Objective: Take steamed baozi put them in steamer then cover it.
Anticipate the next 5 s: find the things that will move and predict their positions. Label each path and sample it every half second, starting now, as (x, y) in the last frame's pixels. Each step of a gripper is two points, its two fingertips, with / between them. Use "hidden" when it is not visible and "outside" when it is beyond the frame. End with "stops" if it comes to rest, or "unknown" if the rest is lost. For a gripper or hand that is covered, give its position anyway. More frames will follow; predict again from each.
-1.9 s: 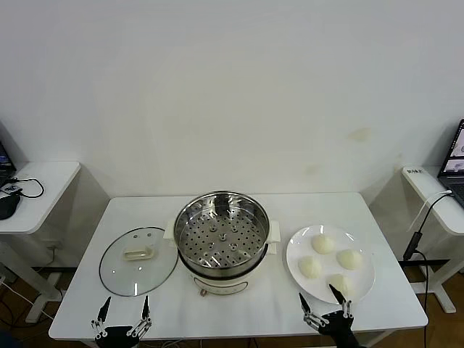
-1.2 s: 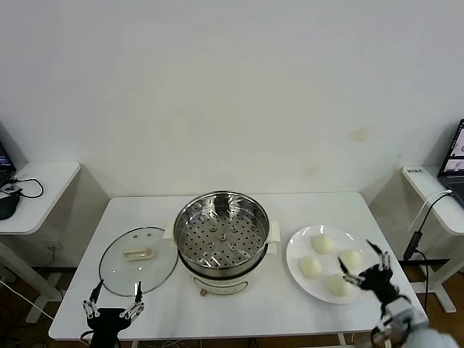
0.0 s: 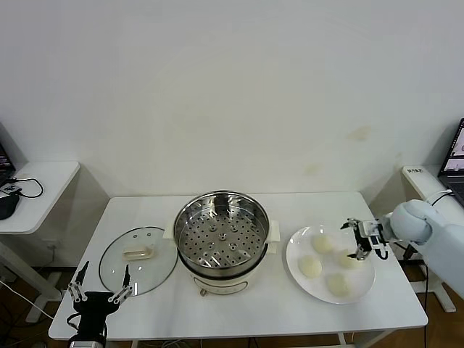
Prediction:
white baozi: (323, 244) (323, 244) (323, 244) (325, 233) (327, 223) (309, 197) (262, 184) (227, 202) (222, 212) stops
robot's left gripper: (88, 263)/(127, 265) (83, 264)/(122, 267) (79, 265)/(119, 267) (75, 266)/(115, 268) (78, 265)/(117, 266) (82, 262)/(120, 264) (76, 258)/(115, 260) (70, 259)/(109, 260) (69, 259)/(109, 259) (70, 258)/(110, 258) (74, 253)/(114, 254)
robot's right gripper: (341, 233)/(346, 258) (328, 233)/(334, 257) (323, 234)/(327, 254) (325, 236)/(328, 253) (329, 216)/(333, 233) (296, 175)/(301, 194) (241, 181)/(250, 198) (218, 200)/(232, 212) (214, 208)/(229, 217) (212, 195)/(235, 209) (261, 177)/(278, 201)

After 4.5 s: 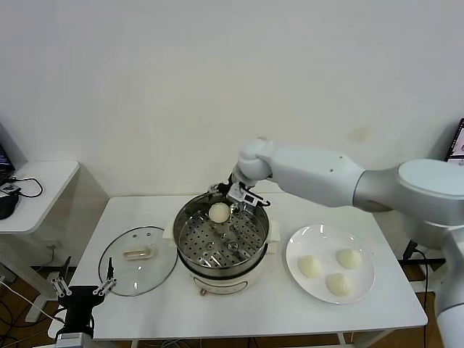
white baozi: (310, 266) (310, 266) (310, 266) (310, 266) (310, 266) (310, 266) (313, 256) (306, 223) (273, 196) (228, 206) (206, 223)
robot's left gripper: (70, 258)/(110, 258) (74, 253)/(114, 254) (81, 250)/(120, 253) (78, 252)/(117, 254) (78, 255)/(116, 256) (78, 255)/(116, 257) (78, 255)/(117, 257) (83, 250)/(122, 252) (83, 246)/(122, 249) (75, 246)/(115, 248) (74, 246)/(114, 248)
robot's right gripper: (212, 195)/(235, 209) (261, 177)/(278, 201) (315, 213)/(326, 241) (320, 245)/(329, 272) (315, 253)/(322, 279) (310, 258)/(315, 280) (313, 251)/(317, 269) (305, 206)/(308, 225) (261, 184)/(264, 205) (221, 201)/(223, 221) (205, 218)/(206, 238)

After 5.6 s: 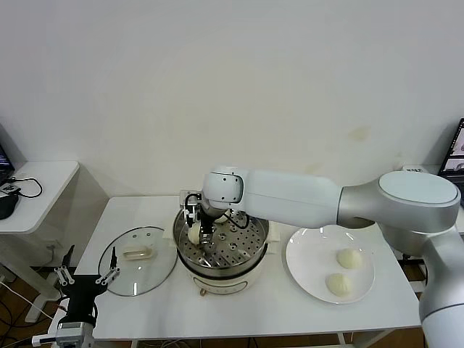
white baozi: (339, 284) (339, 284) (339, 284) (339, 284) (339, 284) (339, 284) (339, 284) (326, 250) (313, 217) (281, 202) (236, 223)
robot's left gripper: (73, 247)/(113, 248) (74, 245)/(114, 247) (80, 244)/(120, 247) (87, 248)/(125, 251) (85, 253)/(123, 256) (84, 256)/(121, 258) (84, 256)/(121, 258) (83, 255)/(121, 257) (82, 251)/(120, 253) (75, 251)/(114, 253) (63, 253)/(103, 254)
robot's right gripper: (200, 219)/(201, 245) (219, 201)/(224, 228) (287, 205)/(297, 234) (337, 240)/(350, 269) (343, 263)/(356, 292) (339, 271)/(351, 299) (339, 276)/(346, 294) (339, 258)/(345, 276) (325, 207)/(329, 226) (268, 188)/(276, 208) (226, 220)/(239, 236)

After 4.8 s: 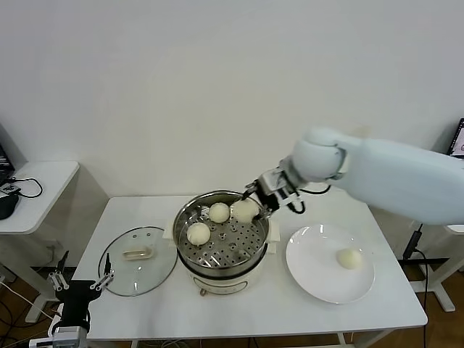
white baozi: (245, 210) (223, 241) (221, 256) stops
white baozi: (349, 259) (349, 259) (349, 259) (349, 259) (349, 259) (349, 259) (349, 259) (349, 259) (349, 258) (349, 250) (335, 222)
robot's right gripper: (238, 207)/(248, 225) (217, 239)/(233, 252) (214, 251)/(233, 262) (215, 227)/(240, 243) (260, 188)/(276, 213) (324, 204)/(333, 231) (348, 229)/(354, 255) (353, 242)/(357, 267) (351, 250)/(353, 269) (352, 245)/(354, 262) (339, 212)/(341, 229)

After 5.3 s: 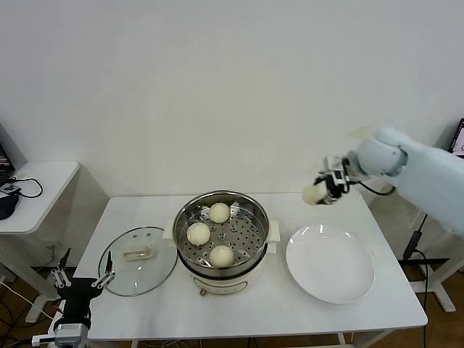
white baozi: (314, 194) (254, 199) (241, 220) (244, 228) stops
robot's left gripper: (70, 250)/(109, 252) (69, 250)/(108, 252) (67, 250)/(106, 251) (67, 250)/(106, 251) (67, 250)/(106, 251) (69, 247)/(109, 249) (70, 250)/(109, 251) (80, 249)/(115, 255) (102, 245)/(119, 262) (124, 241)/(131, 258) (132, 233)/(137, 250)
robot's right gripper: (310, 184)/(312, 202) (256, 192)/(258, 212) (246, 212)/(247, 231) (247, 221)/(248, 240) (247, 210)/(248, 237) (246, 196)/(241, 224) (258, 175)/(239, 199) (329, 199)/(301, 208) (386, 244)/(354, 245) (404, 270)/(369, 267) (412, 280)/(377, 277)

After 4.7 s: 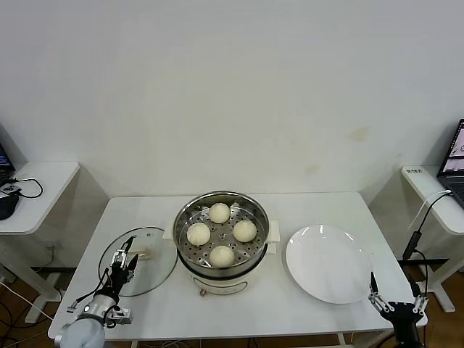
glass lid with cream handle: (138, 261) (138, 260) (138, 260) (138, 259) (135, 258) (117, 247) (120, 224) (156, 220) (192, 221) (217, 224) (222, 228)
robot's left gripper: (131, 237)/(137, 255) (132, 231)/(137, 249) (129, 225)/(134, 243) (131, 227)/(135, 241) (131, 233)/(132, 237) (114, 225)/(115, 226) (106, 195)/(107, 197) (149, 191)/(150, 193) (187, 189)/(187, 191) (214, 193)/(214, 196) (218, 197)/(218, 200)
robot's right gripper: (408, 275)/(373, 272) (412, 282)/(376, 278) (409, 285)/(373, 282) (405, 286)/(370, 283) (399, 283)/(365, 281) (391, 276)/(358, 275) (384, 269)/(351, 270) (380, 267)/(347, 269) (376, 268)/(344, 270) (370, 271)/(338, 274) (367, 272)/(336, 276)

